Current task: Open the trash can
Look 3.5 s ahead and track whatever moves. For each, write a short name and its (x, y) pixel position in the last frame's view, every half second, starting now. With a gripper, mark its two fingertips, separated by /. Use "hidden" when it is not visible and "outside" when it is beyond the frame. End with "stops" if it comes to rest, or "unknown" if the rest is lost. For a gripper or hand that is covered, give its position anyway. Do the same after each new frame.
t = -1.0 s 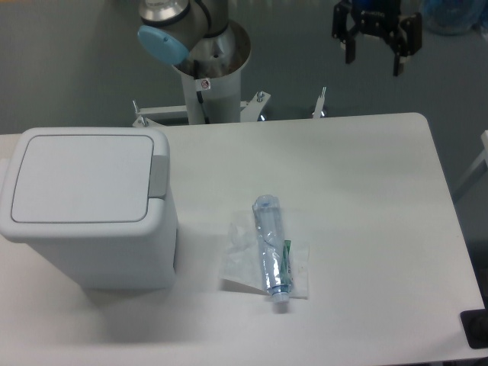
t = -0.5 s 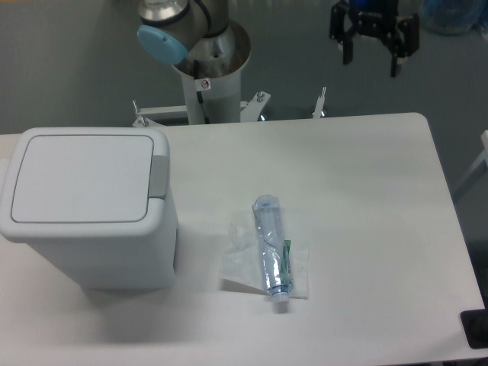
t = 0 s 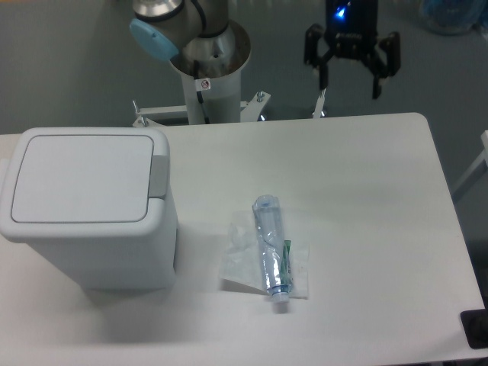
white trash can lid: (82, 178) (82, 178) (82, 178) (82, 178) (82, 178) (77, 176) (52, 163) (27, 151)
gripper: (375, 95)/(326, 87) (337, 118)/(283, 120) (286, 146)/(229, 144) (243, 168)/(186, 161) (227, 179)/(171, 170) (219, 185)/(163, 175) (218, 188)/(163, 177) (218, 190)/(164, 179)

